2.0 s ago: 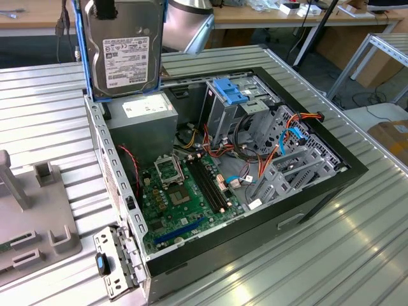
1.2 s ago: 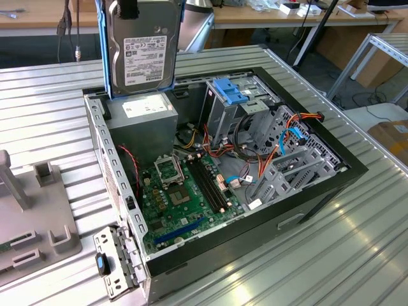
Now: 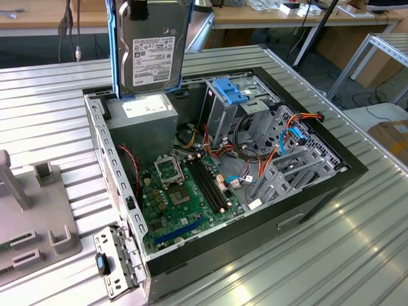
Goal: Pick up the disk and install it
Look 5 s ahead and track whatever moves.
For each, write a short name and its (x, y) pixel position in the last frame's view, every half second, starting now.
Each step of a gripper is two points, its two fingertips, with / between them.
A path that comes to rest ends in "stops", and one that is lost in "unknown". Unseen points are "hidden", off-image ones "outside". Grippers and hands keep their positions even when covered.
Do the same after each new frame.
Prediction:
hard disk in blue caddy: (150, 44) (154, 48) (160, 49) (170, 48) (171, 48) (171, 48) (172, 48) (173, 48) (175, 49) (176, 50) (183, 49)
gripper: (129, 9)/(137, 19) (134, 14)/(143, 25) (137, 14)/(145, 25) (152, 13)/(161, 24) (154, 13)/(163, 24) (154, 13)/(163, 24) (155, 14)/(164, 24) (155, 14)/(164, 24) (155, 14)/(164, 24) (158, 15)/(167, 26) (168, 15)/(177, 26)

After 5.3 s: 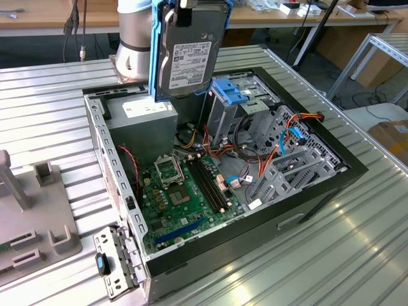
hard disk in blue caddy: (188, 49) (189, 50) (189, 50) (189, 50) (189, 50) (190, 52) (192, 54) (192, 55) (195, 58) (198, 62) (200, 66)
gripper: (171, 15)/(181, 26) (172, 15)/(181, 25) (173, 16)/(182, 27) (173, 16)/(182, 27) (173, 17)/(182, 27) (174, 17)/(183, 28) (175, 19)/(184, 29) (176, 20)/(185, 30) (179, 24)/(189, 35) (184, 29)/(194, 40) (186, 32)/(197, 44)

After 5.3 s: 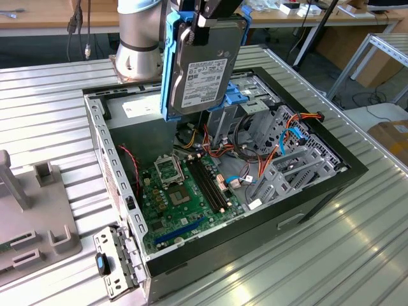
hard disk in blue caddy: (202, 68) (202, 68) (202, 68) (212, 81) (222, 93) (226, 99) (229, 99) (232, 98) (239, 97) (245, 96) (252, 95)
gripper: (186, 32)/(197, 44) (186, 32)/(197, 44) (187, 33)/(197, 44) (194, 42)/(206, 54) (207, 56)/(219, 70) (212, 62)/(225, 77) (212, 63)/(225, 77) (221, 62)/(234, 76) (239, 59)/(253, 73) stops

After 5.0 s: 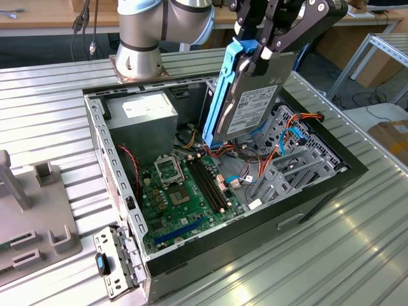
hard disk in blue caddy: (252, 95) (254, 98) (258, 102) (262, 106) (266, 110) (270, 109) (274, 109) (278, 108) (280, 108) (283, 107) (287, 106)
gripper: (241, 59)/(254, 73) (243, 62)/(257, 76) (248, 67)/(262, 81) (249, 68)/(263, 82) (255, 74)/(269, 88) (265, 74)/(279, 88) (270, 73)/(284, 87) (270, 73)/(284, 87) (270, 73)/(285, 87) (273, 72)/(287, 86) (278, 71)/(293, 85)

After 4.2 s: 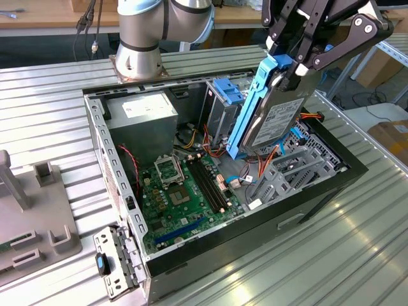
hard disk in blue caddy: (280, 108) (284, 107) (287, 106) (288, 106) (288, 106) (289, 106) (290, 107) (291, 109) (293, 110) stops
gripper: (270, 73)/(285, 87) (275, 72)/(290, 86) (279, 71)/(294, 85) (279, 72)/(294, 85) (279, 72)/(294, 85) (280, 72)/(294, 86) (280, 72)/(295, 86) (283, 75)/(298, 89) (284, 76)/(299, 90) stops

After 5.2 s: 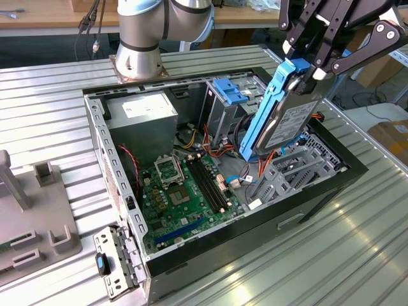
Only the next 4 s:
hard disk in blue caddy: (295, 110) (296, 110) (297, 109) (298, 109) (302, 108) (309, 107) (311, 109) (314, 110) (320, 110)
gripper: (286, 76)/(301, 90) (286, 76)/(301, 90) (289, 75)/(304, 89) (289, 75)/(304, 89) (292, 75)/(307, 89) (301, 73)/(316, 87) (303, 74)/(318, 87) (307, 77)/(323, 91) (313, 76)/(329, 90)

